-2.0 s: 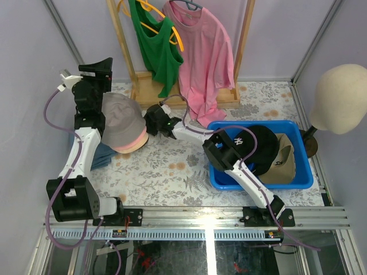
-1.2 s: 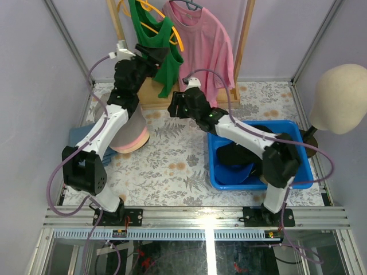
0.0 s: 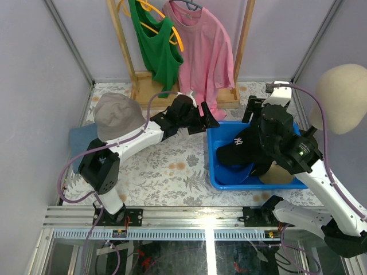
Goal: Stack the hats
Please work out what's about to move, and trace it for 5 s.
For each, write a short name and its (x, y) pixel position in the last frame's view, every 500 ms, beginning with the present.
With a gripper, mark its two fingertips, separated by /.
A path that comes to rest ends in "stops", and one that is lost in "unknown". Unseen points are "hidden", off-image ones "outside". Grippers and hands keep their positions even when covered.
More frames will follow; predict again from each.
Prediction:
blue plastic bin: (260, 155) (260, 155) (260, 155) (244, 158) (227, 162) (224, 162) stops
black NY cap: (249, 148) (249, 148) (249, 148) (234, 151) (219, 153) (216, 154) stops
tan cap: (278, 159) (278, 159) (278, 159) (262, 162) (246, 165) (243, 165) stops
blue cap: (238, 160) (238, 160) (238, 160) (223, 164) (207, 167) (204, 167) stops
plain black cap: (256, 157) (256, 157) (256, 157) (241, 160) (225, 163) (222, 164) stops
robot's left gripper: (206, 131)/(219, 126) (207, 142)/(221, 140) (212, 152)/(215, 152) (197, 155)/(200, 154) (172, 158)/(181, 157) (181, 127)/(197, 124) (225, 86)/(240, 85) (239, 83)/(253, 82) (249, 81)/(262, 80) (254, 87)/(267, 84) (257, 88)/(269, 85)
robot's right gripper: (248, 106)/(267, 107) (253, 108)/(273, 109) (263, 100)/(285, 103) (269, 103)/(291, 107) (270, 94)/(292, 99) (272, 68)/(296, 74) (335, 36)/(354, 52) (366, 49)/outside outside outside outside

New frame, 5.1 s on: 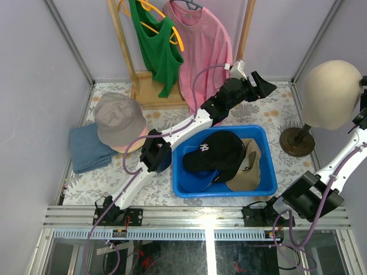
beige mannequin head on stand: (324, 105) (306, 101) (289, 97) (282, 94) (277, 91) (274, 91) (269, 91) (260, 88) (251, 85) (242, 83) (230, 83)
pink T-shirt on hanger: (201, 62) (201, 62) (201, 62) (201, 62) (201, 62) (201, 62) (201, 62) (200, 62) (200, 62) (196, 62) (187, 63)
robot's left gripper: (259, 89)/(271, 85) (262, 92)/(274, 89) (252, 91)/(266, 88) (245, 88)/(259, 85) (243, 88)/(257, 86) (247, 94)/(260, 95) (253, 101)/(266, 103) (248, 99)/(261, 101) (239, 97)/(253, 100) (230, 95)/(246, 98) (226, 97)/(242, 101)
robot's right gripper: (366, 78)/(364, 97) (344, 80)/(343, 98) (316, 87)/(316, 104) (306, 83)/(307, 99) (296, 85)/(298, 101) (287, 84)/(289, 98) (269, 79)/(273, 92) (256, 75)/(261, 87) (243, 70)/(248, 82) (232, 68)/(237, 80) (219, 70)/(224, 81)

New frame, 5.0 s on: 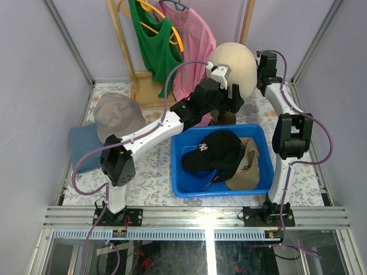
beige mannequin head on stand: (231, 83) (214, 82) (197, 81) (201, 80) (210, 79) (212, 82) (208, 85) (205, 83) (204, 82) (206, 82) (206, 82)
pink T-shirt on hanger: (188, 62) (173, 65) (160, 68) (161, 68) (165, 68) stops
green tank top on hanger: (157, 48) (155, 48) (146, 46) stops
robot's left gripper: (226, 97)/(242, 101) (217, 98)/(233, 101) (203, 94)/(219, 97) (209, 93)/(224, 96) (228, 90)/(242, 94) (229, 94)/(243, 100) (220, 95)/(236, 101) (219, 94)/(235, 101) (211, 83)/(229, 89) (211, 82)/(228, 87) (207, 69)/(224, 74)
robot's right gripper: (220, 69)/(225, 81) (201, 71)/(208, 83) (183, 70)/(190, 82) (187, 71)/(195, 83) (197, 71)/(205, 83) (200, 68)/(206, 80) (195, 66)/(202, 78) (202, 66)/(208, 77) (213, 59)/(219, 70) (220, 63)/(227, 73) (236, 63)/(245, 74)

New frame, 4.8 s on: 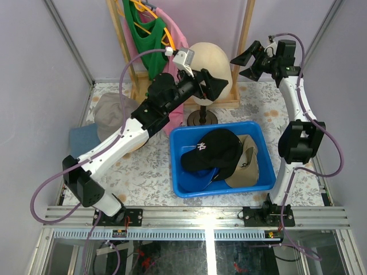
black NY cap: (213, 151) (213, 151) (213, 151) (213, 151) (213, 151) (220, 143) (221, 139) (215, 135) (205, 127) stops
robot's left gripper: (208, 74)/(226, 80) (191, 73)/(209, 77) (181, 122)/(198, 125) (184, 130)/(200, 133) (186, 132)/(202, 135) (187, 134)/(203, 137) (186, 123)/(203, 127) (178, 99)/(189, 103) (190, 96)/(185, 98) (188, 100)/(173, 102) (188, 103)/(173, 106)
robot's right gripper: (231, 62)/(239, 73) (244, 70)/(257, 80) (241, 103)/(258, 108) (234, 141)/(250, 143) (232, 146)/(240, 146) (237, 131)/(237, 131) (231, 123)/(231, 123) (224, 119)/(224, 119) (216, 107)/(216, 107) (211, 102)/(211, 102) (204, 95)/(204, 95)

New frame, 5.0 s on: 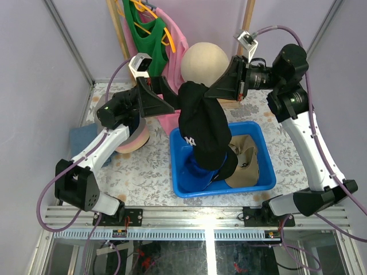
black NY cap: (204, 125) (193, 96) (192, 96) (189, 99) (188, 104) (185, 105) (175, 102) (165, 85) (168, 52) (173, 36) (176, 26)
robot's left gripper: (188, 103)/(174, 106) (184, 92)/(184, 92) (161, 53)/(156, 55) (159, 54)/(148, 53) (171, 66)/(154, 68) (168, 76)/(146, 82) (156, 81)/(153, 82) (151, 56)/(151, 56) (153, 20)/(153, 20) (164, 9)/(164, 9) outside
robot's right gripper: (204, 94)/(204, 94) (196, 75)/(196, 75) (196, 64)/(196, 64) (197, 64)/(197, 64) (194, 75)/(194, 75) (189, 71)/(189, 71) (189, 65)/(189, 65) (197, 40)/(195, 41) (210, 43)/(211, 48) (223, 55)/(220, 66) (218, 57)/(211, 70)

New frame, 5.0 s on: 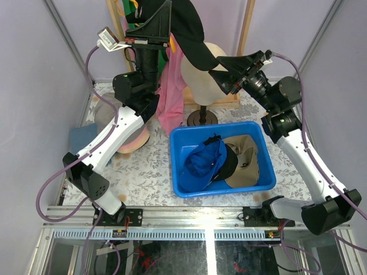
black NY cap: (177, 26) (181, 32) (183, 45) (199, 57) (211, 47) (210, 50) (210, 54) (210, 57) (211, 58) stops
robot's left gripper: outside (166, 9)/(166, 9) (168, 36)/(168, 36) (183, 58)/(183, 58) (184, 69)/(185, 68) (167, 64)/(169, 61) (158, 60)/(160, 54) (160, 59)/(162, 53) (174, 56)/(176, 51) (180, 58)/(181, 55) (179, 61)/(179, 61)
robot's right gripper: (217, 57)/(210, 70) (209, 56)/(208, 58) (215, 58)/(215, 58) (227, 62)/(227, 62) (241, 54)/(240, 54) (241, 55)/(241, 55) (238, 63)/(238, 64) (240, 68)/(240, 68) (240, 69)/(240, 69) (240, 68)/(240, 68) (243, 67)/(243, 67)

